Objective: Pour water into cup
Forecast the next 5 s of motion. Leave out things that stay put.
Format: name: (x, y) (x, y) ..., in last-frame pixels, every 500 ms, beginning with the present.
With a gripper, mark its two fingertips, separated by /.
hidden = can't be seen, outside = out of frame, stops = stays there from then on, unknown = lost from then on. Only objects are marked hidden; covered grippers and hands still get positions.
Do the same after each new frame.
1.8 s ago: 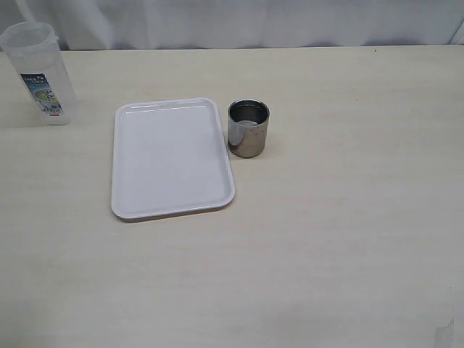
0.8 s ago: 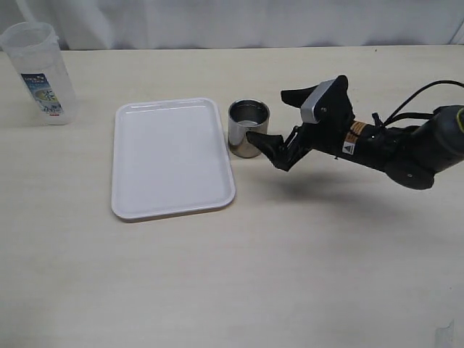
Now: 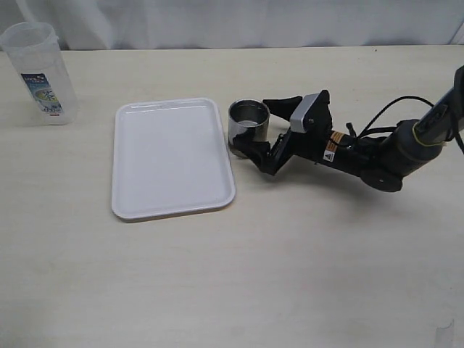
stainless steel cup: (249, 128) (249, 128) (249, 128) (249, 128) (249, 128) (250, 127) (250, 127) (248, 127) (246, 120) (228, 120) (199, 122)
robot's right gripper: (233, 140)/(261, 105) (221, 135)/(251, 103) (221, 134)/(253, 102) (221, 132)/(252, 101) (218, 141)/(247, 105) (224, 133)/(244, 108) (224, 133)/(245, 108) (223, 135)/(243, 111) (220, 126)/(240, 102) (208, 125)/(228, 100) (166, 130)/(184, 101)

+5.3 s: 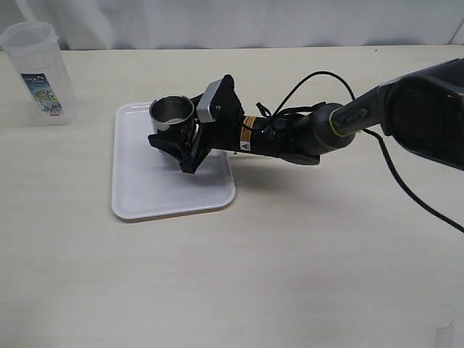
stainless steel cup: (173, 125) (173, 129) (173, 133) stops
robot's right gripper: (147, 137)/(165, 108) (144, 146)/(161, 117) (145, 142)/(167, 112) (145, 141)/(170, 108) (140, 124)/(165, 90) outside outside outside outside outside outside

